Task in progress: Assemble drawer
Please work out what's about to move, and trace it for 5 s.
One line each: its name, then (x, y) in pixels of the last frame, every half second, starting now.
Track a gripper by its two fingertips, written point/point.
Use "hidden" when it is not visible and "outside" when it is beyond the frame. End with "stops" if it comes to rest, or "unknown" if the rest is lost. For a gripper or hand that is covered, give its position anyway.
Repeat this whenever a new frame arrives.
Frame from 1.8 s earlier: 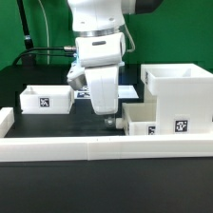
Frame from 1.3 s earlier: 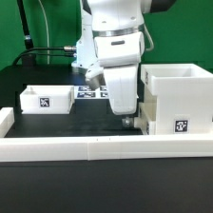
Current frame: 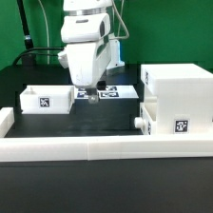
gripper: (95, 102)/(100, 91) (84, 97)/(92, 87) (68, 92)/(88, 85) (64, 90)/(92, 85) (59, 87)/(90, 85) (59, 87)/(90, 86) (61, 91)/(90, 89) (60, 92)/(89, 90) (59, 100)/(87, 99) (60, 102)/(84, 100) (71, 101)/(73, 101)

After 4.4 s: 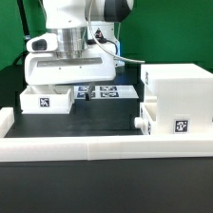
white drawer with knob: (47, 99) (49, 100) (54, 98) (62, 92) (69, 87) (75, 88) (80, 91) (85, 94) (101, 102) (110, 104) (111, 102)
gripper: (60, 102)/(84, 100) (70, 101)/(74, 101) (71, 101)/(73, 101) (83, 90)/(85, 90) (85, 86)/(87, 86) (82, 84)/(83, 84) (80, 87)/(81, 87) (83, 91)/(84, 90) (91, 96)/(92, 96) (97, 100)/(97, 99) (97, 98)/(97, 97)

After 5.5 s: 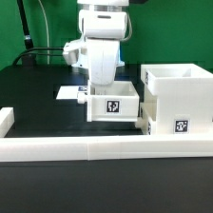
white drawer with knob: (112, 102) (117, 99) (122, 96) (123, 99) (124, 101) (128, 99) (131, 99) (135, 99) (141, 99) stops
gripper: (98, 97)/(98, 96) (103, 94)/(102, 93) (107, 92)/(106, 92) (108, 96)/(108, 95) (110, 96)/(109, 96) (114, 95)/(113, 94) (115, 95)/(115, 94) (119, 95)/(119, 95) (125, 95)/(124, 94) (125, 92)/(122, 83) (96, 73)/(94, 64)

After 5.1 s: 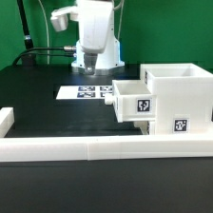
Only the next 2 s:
white drawer with knob: (140, 101) (140, 101) (144, 100) (161, 100) (168, 100)
gripper: (89, 72)/(87, 64) (81, 86)/(79, 76) (95, 100)/(94, 88) (124, 100)/(123, 86) (122, 98)/(123, 84)

